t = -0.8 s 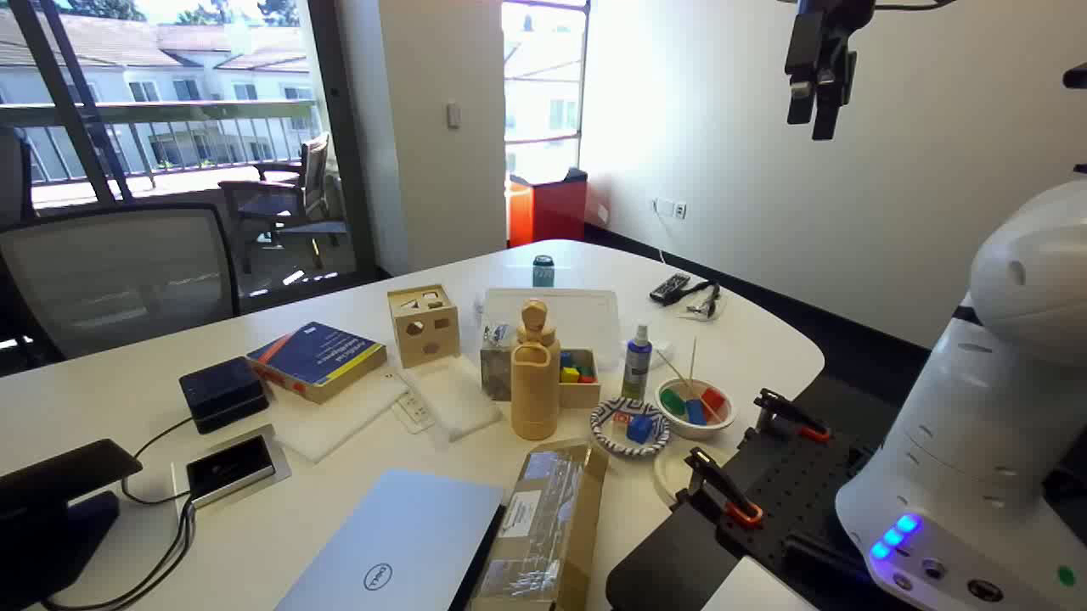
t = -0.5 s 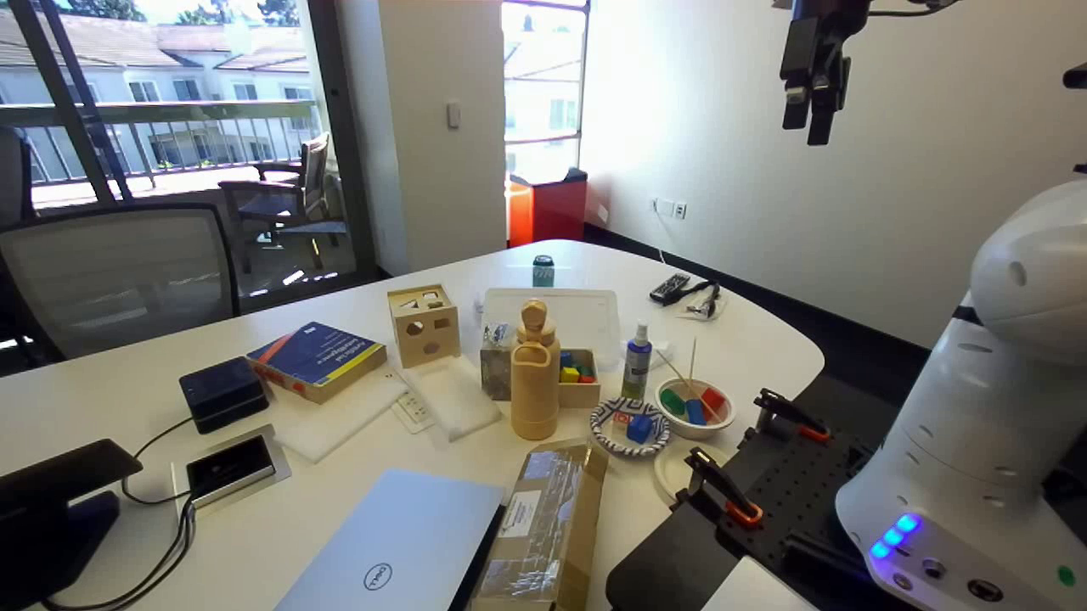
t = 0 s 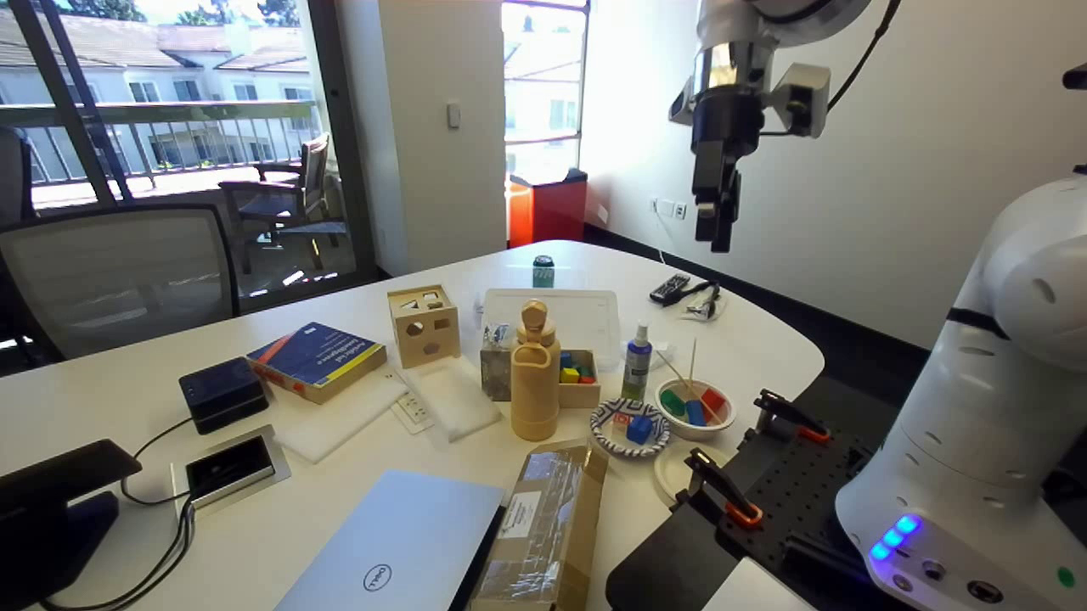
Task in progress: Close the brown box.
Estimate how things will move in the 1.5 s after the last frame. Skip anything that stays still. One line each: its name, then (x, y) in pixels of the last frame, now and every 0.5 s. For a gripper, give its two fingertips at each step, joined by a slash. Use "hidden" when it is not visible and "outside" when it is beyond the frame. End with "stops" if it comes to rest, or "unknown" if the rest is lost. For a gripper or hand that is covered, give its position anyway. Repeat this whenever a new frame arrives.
robot gripper: (720, 251)/(703, 239) (613, 390)/(638, 381) (571, 466)/(602, 442) (534, 537)/(569, 497)

